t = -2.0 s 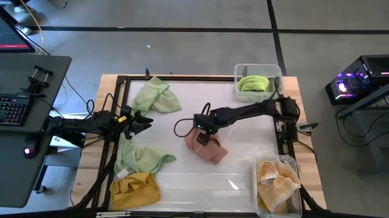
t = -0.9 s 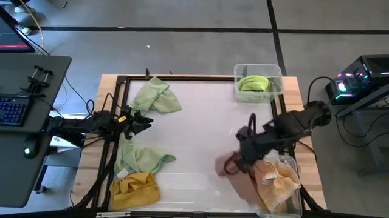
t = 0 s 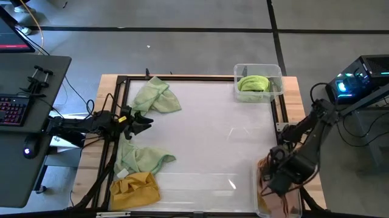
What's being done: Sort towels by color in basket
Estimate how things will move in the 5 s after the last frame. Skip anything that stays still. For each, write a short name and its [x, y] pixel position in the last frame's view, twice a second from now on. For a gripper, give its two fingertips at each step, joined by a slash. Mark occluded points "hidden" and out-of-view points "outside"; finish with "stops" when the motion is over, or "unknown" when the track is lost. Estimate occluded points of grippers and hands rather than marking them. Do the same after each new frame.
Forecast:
pink towel: [278, 195] [274, 190] [274, 189] [274, 190] [274, 189] [274, 187] [274, 183] stops
mustard yellow towel: [134, 191] [134, 191] [134, 191] [134, 191] [134, 191] [134, 191] [134, 191] [134, 191] [138, 189] [175, 185] [211, 180]
pale green towel with white tag: [140, 158] [140, 158] [140, 158] [140, 158] [140, 158] [140, 158] [140, 158] [140, 158] [140, 157] [144, 158] [148, 159]
right gripper: [274, 190]/[277, 191] [261, 183]/[268, 190] [266, 178]/[274, 187] [260, 184]/[265, 189] [244, 174]/[251, 183] [227, 161]/[236, 174] [178, 162]/[177, 171] [151, 177]/[156, 191] [154, 184]/[156, 187] [187, 177]/[188, 179] [219, 171]/[221, 171]

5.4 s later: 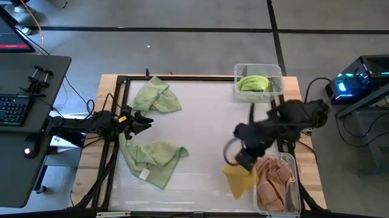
mustard yellow towel: [241, 177] [264, 188] [275, 192] [270, 188] [272, 188] [273, 187] [274, 187] stops
right gripper: [244, 165]/[247, 165] [272, 179]/[275, 179] [281, 183]/[284, 185] [269, 180]/[272, 182] [264, 182]/[268, 186] [259, 184]/[263, 190] [262, 180]/[268, 189] [257, 169]/[260, 179] [216, 139]/[212, 148] [185, 131]/[181, 142] [160, 139]/[158, 152]

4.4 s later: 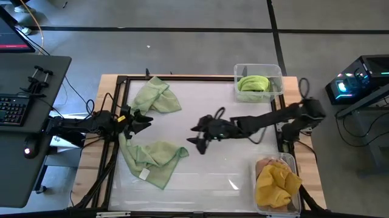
pale green towel with white tag: [151, 160] [151, 160] [151, 160] [151, 160] [156, 157] [184, 143] [207, 137] [208, 165] [188, 143] [209, 142] [221, 141]
left gripper: [154, 119]/[152, 124] [154, 119]/[152, 124] [154, 119]/[152, 124] [154, 119]/[152, 124] [154, 119]/[152, 124] [152, 114]/[152, 118] [151, 109]/[151, 113] stops
right gripper: [190, 129]/[186, 140] [162, 138]/[160, 150] [151, 144]/[150, 157] [156, 149]/[153, 159] [163, 152]/[163, 154] [183, 143]/[182, 145] [202, 138]/[200, 140] [214, 150]/[211, 152] [187, 135]/[184, 137] [197, 131]/[193, 135] [204, 127]/[197, 133]

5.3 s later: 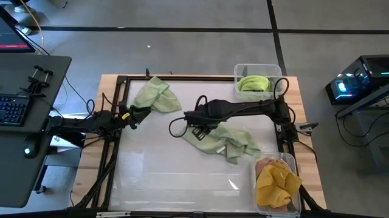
pale green towel with white tag: [222, 141] [221, 142] [221, 142] [222, 143] [221, 142] [221, 142] [220, 142] [218, 142] [216, 142] [216, 142] [209, 141]
right gripper: [205, 125]/[196, 133] [198, 125]/[190, 135] [195, 130]/[192, 136] [195, 134]/[193, 137] [194, 123]/[188, 132] [196, 132]/[193, 136] [194, 130]/[192, 133] [192, 131]/[188, 139] [191, 134]/[187, 144] [193, 140]/[190, 146] [185, 139]/[184, 142]

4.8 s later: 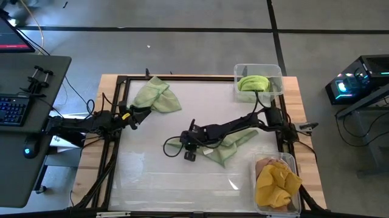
pale green towel with white tag: [216, 143] [196, 137] [177, 128] [189, 139] [193, 143] [191, 144] [194, 140] [200, 133] [206, 126] [190, 132] [189, 132]
right gripper: [190, 145]/[188, 148] [174, 127]/[174, 130] [177, 119]/[176, 122] [191, 132]/[189, 135] [196, 133]/[191, 140] [205, 129]/[197, 138] [209, 127]/[202, 135] [208, 125]/[203, 131] [207, 123]/[204, 127] [202, 121]/[197, 127] [204, 114]/[196, 121]

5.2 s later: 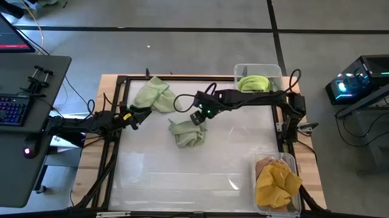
pale green towel with white tag: [188, 133] [188, 133] [188, 133] [216, 107] [243, 81] [258, 83] stops
left gripper: [151, 108]/[152, 111] [151, 108]/[152, 111] [151, 108]/[152, 111] [151, 108]/[152, 111] [151, 108]/[152, 111] [148, 104]/[150, 107] [145, 99]/[147, 102] stops
right gripper: [204, 111]/[195, 119] [195, 122]/[186, 130] [191, 133]/[188, 136] [218, 109]/[215, 112] [244, 85]/[243, 88] [261, 76]/[259, 78] [261, 76]/[255, 79] [264, 74]/[253, 76] [263, 74]/[255, 76] [257, 79]/[253, 82] [258, 68]/[252, 71]

